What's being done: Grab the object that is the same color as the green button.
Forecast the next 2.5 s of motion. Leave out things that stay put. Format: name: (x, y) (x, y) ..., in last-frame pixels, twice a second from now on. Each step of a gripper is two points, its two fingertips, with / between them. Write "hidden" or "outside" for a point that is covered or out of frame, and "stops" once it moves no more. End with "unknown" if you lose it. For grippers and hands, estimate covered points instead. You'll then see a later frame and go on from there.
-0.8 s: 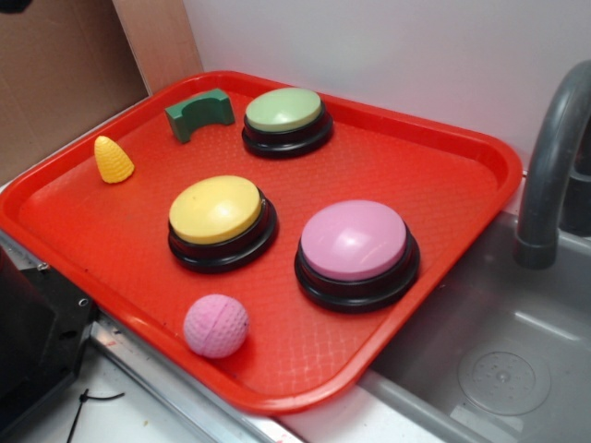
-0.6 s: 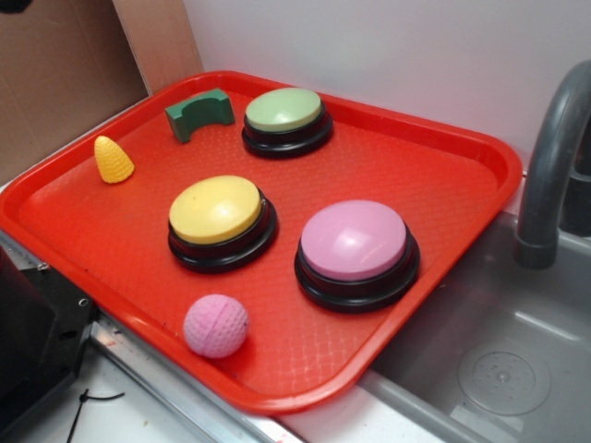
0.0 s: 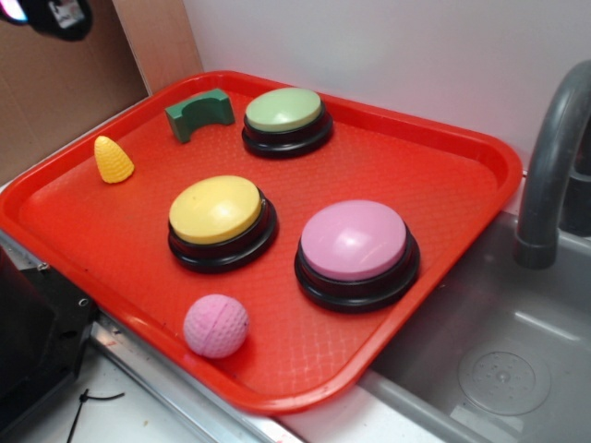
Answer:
robot's right gripper: (36, 24)/(79, 33) (97, 49)/(145, 61) (121, 75)/(172, 85) (144, 99)/(194, 109) (160, 118)/(209, 127) (165, 125)/(196, 130)

